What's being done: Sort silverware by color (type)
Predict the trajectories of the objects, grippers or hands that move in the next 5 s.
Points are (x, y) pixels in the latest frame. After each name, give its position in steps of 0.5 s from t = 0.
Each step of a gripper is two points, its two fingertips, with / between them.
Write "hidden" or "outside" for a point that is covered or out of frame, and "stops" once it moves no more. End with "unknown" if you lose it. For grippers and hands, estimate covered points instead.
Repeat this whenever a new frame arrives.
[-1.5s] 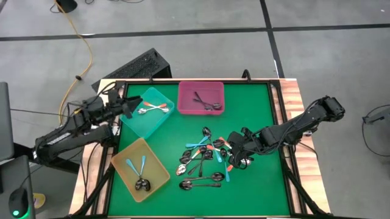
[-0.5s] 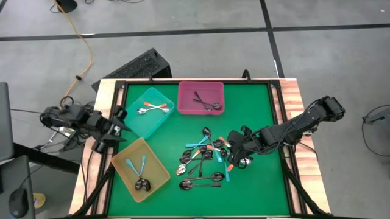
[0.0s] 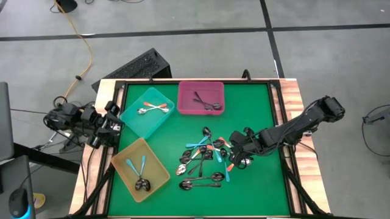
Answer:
robot's left gripper: (125, 124)/(121, 132) (130, 123)/(127, 130) (137, 127)/(134, 134) (141, 127)/(138, 134) (143, 128)/(140, 135) (144, 127)/(142, 134) (145, 126)/(143, 133) (145, 126)/(144, 132) (149, 129)/(148, 135) stops
robot's right gripper: (230, 149)/(233, 144) (229, 153)/(231, 149) (227, 151)/(229, 146) (219, 141)/(221, 136) (213, 133)/(216, 129) (214, 141)/(216, 136) (211, 141)/(214, 137) (209, 142)/(214, 137) (210, 140)/(214, 135) (212, 137)/(213, 136) (206, 134)/(206, 134)

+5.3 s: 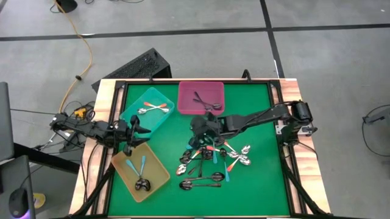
blue-handled black spoon: (225, 165) (225, 165) (225, 165) (225, 165) (228, 164) (228, 159) hidden (170, 135) (158, 146) (153, 153) (151, 158)
robot's left gripper: (151, 133)/(150, 139) (151, 133)/(150, 139) (151, 132)/(150, 138) (152, 132)/(151, 138) (152, 131)/(151, 137) (152, 131)/(151, 137) (152, 131)/(151, 137) (152, 129)/(151, 134) (151, 127)/(151, 133) stops
robot's right gripper: (190, 130)/(190, 130) (214, 140)/(216, 137) (220, 162)/(227, 156) (221, 162)/(228, 158) (226, 160)/(228, 159) (226, 156)/(226, 156) (206, 146)/(207, 146) (169, 130)/(169, 130) (159, 142)/(159, 141) (145, 159)/(145, 159) (145, 163)/(145, 163)

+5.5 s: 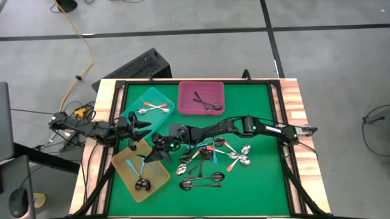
blue-handled black spoon: (148, 164) (148, 164) (150, 170) (148, 169) (146, 169) stops
robot's right gripper: (145, 162)/(144, 162) (145, 164)/(145, 164) (145, 171)/(145, 171) (141, 171)/(141, 171) (141, 170)/(141, 169) (141, 170)/(141, 167) (140, 166)/(139, 162) (153, 162)/(153, 158) (186, 149)/(185, 143) (212, 144)/(210, 137) (221, 128)/(222, 121)

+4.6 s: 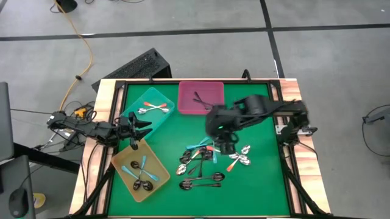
robot's right gripper: (215, 139)/(214, 131) (221, 127)/(222, 121) (227, 135)/(229, 130) (235, 143)/(239, 138) (232, 150)/(235, 145) (229, 150)/(233, 146) (226, 151)/(229, 146) (225, 156)/(227, 151) (226, 157)/(228, 153) stops

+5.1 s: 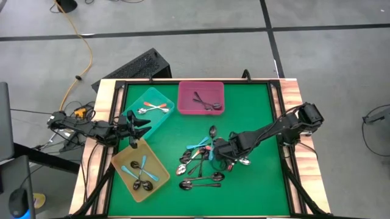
orange-handled silver spoon: (221, 152) (214, 156) (194, 135) (173, 113) (159, 102) (152, 100) (150, 102) (151, 103) (154, 105) stops
robot's right gripper: (225, 154)/(225, 154) (220, 158)/(220, 158) (199, 142)/(199, 142) (171, 114)/(171, 114) (162, 101)/(162, 101) (151, 104)/(151, 104) (152, 100)/(153, 100) (153, 104)/(153, 104) (154, 105)/(154, 105) (156, 105)/(156, 105) (157, 105)/(157, 105)

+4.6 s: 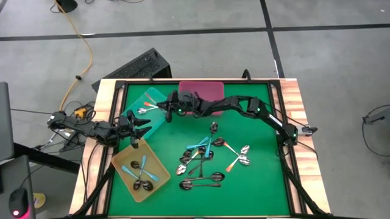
robot's right gripper: (156, 105)/(156, 105) (157, 105)/(157, 105) (157, 106)/(158, 105) (158, 108)/(159, 107) (157, 106)/(157, 105) (148, 96)/(149, 95) (152, 89)/(153, 88) (151, 92)/(152, 90) (151, 92)/(152, 91) (158, 85)/(159, 83) (202, 74)/(202, 72)

